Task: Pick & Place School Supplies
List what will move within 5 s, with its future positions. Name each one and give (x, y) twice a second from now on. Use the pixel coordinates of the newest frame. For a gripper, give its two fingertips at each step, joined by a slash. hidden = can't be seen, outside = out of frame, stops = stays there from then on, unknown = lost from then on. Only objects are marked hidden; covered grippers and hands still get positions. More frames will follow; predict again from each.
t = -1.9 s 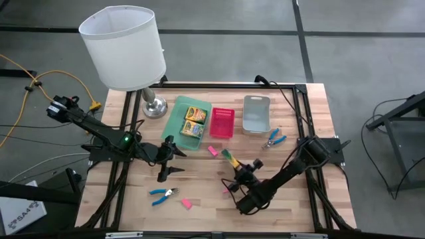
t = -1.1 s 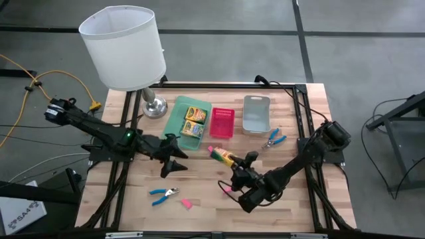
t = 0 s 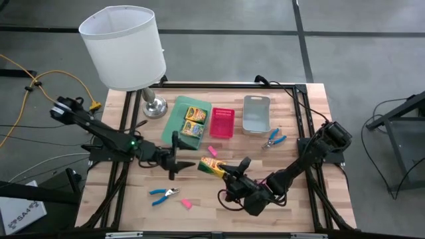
yellow and green crayon box: (212, 167) (211, 165) (207, 161) (206, 162) (206, 162) (206, 161) (201, 156) (193, 146) (189, 133) (188, 123) (187, 121)
robot's left gripper: (198, 150)/(196, 163) (201, 151)/(199, 165) (202, 153)/(199, 167) (201, 154)/(200, 164) (201, 156)/(200, 163) (201, 156)/(200, 163) (201, 151)/(200, 158) (200, 143)/(200, 148) (194, 131)/(195, 136) (192, 122)/(193, 126) (194, 115)/(195, 119)
robot's right gripper: (218, 169)/(219, 165) (216, 167)/(217, 164) (213, 163)/(214, 160) (211, 164)/(213, 160) (211, 165)/(212, 161) (211, 166)/(213, 159) (211, 166)/(215, 157) stops

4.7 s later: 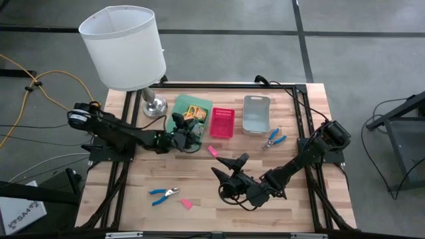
yellow and green crayon box: (188, 120) (187, 121) (187, 122) (188, 123) (189, 124) (187, 125) (185, 128) (183, 130) stops
robot's left gripper: (193, 119)/(194, 122) (195, 119)/(196, 122) (192, 121)/(193, 125) (193, 123)/(194, 127) (195, 125)/(196, 130) (196, 126)/(197, 132) (196, 127)/(197, 134) (198, 127)/(200, 135) (200, 126)/(202, 134) (199, 131)/(202, 140) (187, 142)/(187, 154)

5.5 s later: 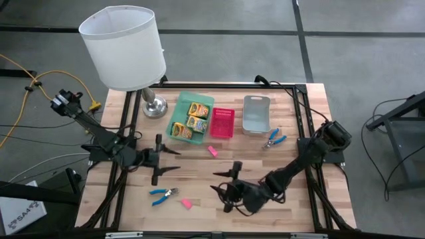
pink eraser: hidden hidden hidden (228, 191) (228, 191) hidden hidden hidden hidden (220, 183) (213, 170)
robot's right gripper: (211, 186)/(213, 174) (219, 198)/(221, 186) (230, 201)/(230, 191) (230, 194)/(229, 184) (230, 192)/(229, 182) (230, 195)/(228, 185) (229, 195)/(228, 185) (230, 192)/(229, 185) (230, 189)/(230, 187) (227, 189)/(227, 188) (212, 174)/(212, 173)

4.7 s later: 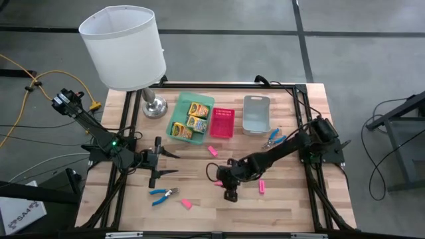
pink eraser: (220, 183) (208, 161) (213, 133) (219, 127) hidden hidden hidden hidden hidden hidden hidden
robot's right gripper: (222, 186)/(222, 185) (208, 164)/(208, 163) (214, 137)/(214, 136) (221, 131)/(222, 130) (223, 122)/(223, 121) (222, 121)/(223, 120) (222, 122)/(223, 121) (222, 122)/(224, 120) (221, 122)/(223, 120) (217, 132)/(218, 129) (224, 157)/(225, 154)

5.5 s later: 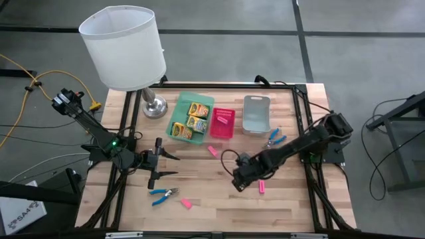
robot's right gripper: (244, 179)/(246, 177) (256, 191)/(259, 190) (261, 188)/(264, 187) (263, 187)/(266, 186) (261, 186)/(267, 186) (261, 188)/(269, 188) (259, 187)/(266, 187) (258, 187)/(266, 187) (259, 187)/(266, 188) stops

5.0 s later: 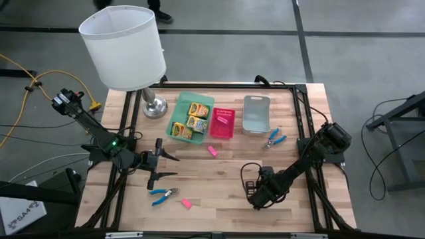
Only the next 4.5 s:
robot's right gripper: (262, 187)/(265, 187) (254, 177)/(257, 177) (237, 160)/(240, 159) (229, 140)/(232, 139) (222, 128)/(224, 126) (221, 124)/(223, 122) stops

